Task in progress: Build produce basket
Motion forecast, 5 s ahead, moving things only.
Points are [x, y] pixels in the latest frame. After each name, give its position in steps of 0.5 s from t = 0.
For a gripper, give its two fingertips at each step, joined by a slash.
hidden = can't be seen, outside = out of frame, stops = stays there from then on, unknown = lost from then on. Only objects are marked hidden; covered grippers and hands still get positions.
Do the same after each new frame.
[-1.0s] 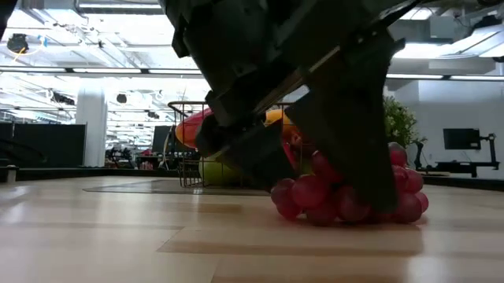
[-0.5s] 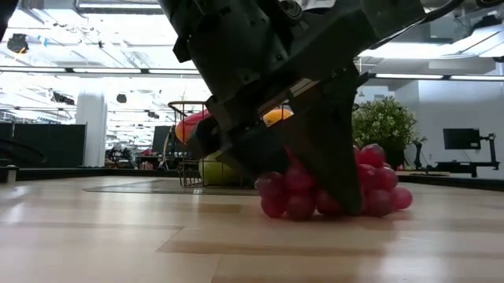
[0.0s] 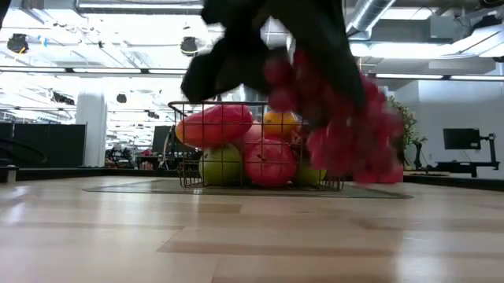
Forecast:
red grape bunch: [337, 119] [338, 25] [317, 47] [308, 72] [310, 94] [314, 115] stops
robot's left gripper: [329, 126]/[357, 109] [330, 17]/outside [316, 47]/[328, 37] [306, 72]/[317, 66] [306, 95]/[318, 90] [299, 104]/[323, 94] [313, 94]/[343, 69] outside outside outside [151, 27]/outside
robot's right gripper: outside outside outside outside outside outside outside outside outside outside [399, 20]/[398, 23]

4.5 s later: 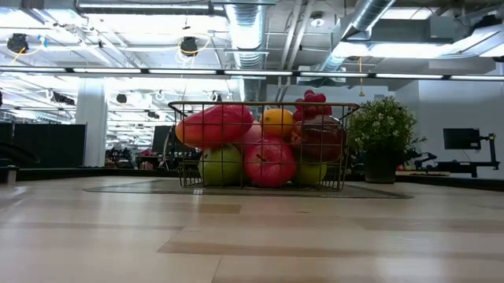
robot's left gripper: outside [151, 27]/outside [138, 66]/[126, 36] [135, 72]/[123, 44] stops
robot's right gripper: outside [399, 20]/[398, 23] [395, 48]/[394, 51] [392, 69]/[391, 72] [393, 83]/[393, 85] stops

